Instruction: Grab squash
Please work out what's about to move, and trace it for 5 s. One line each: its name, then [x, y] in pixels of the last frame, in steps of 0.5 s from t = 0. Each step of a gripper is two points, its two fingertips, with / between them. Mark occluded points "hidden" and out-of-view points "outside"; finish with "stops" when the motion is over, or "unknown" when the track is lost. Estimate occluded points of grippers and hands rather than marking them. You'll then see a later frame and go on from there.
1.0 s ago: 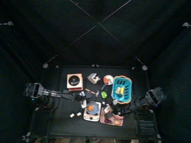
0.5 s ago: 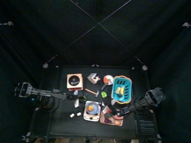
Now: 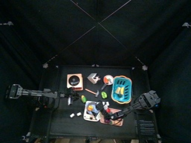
robot's right gripper: [92, 112]/[96, 106] [88, 109]/[93, 104] [89, 107]/[91, 106] [90, 108]/[92, 107] [93, 109]/[94, 108] [95, 111]/[96, 110] [94, 111]/[96, 108] [91, 112]/[94, 105] [90, 111]/[92, 105] stops

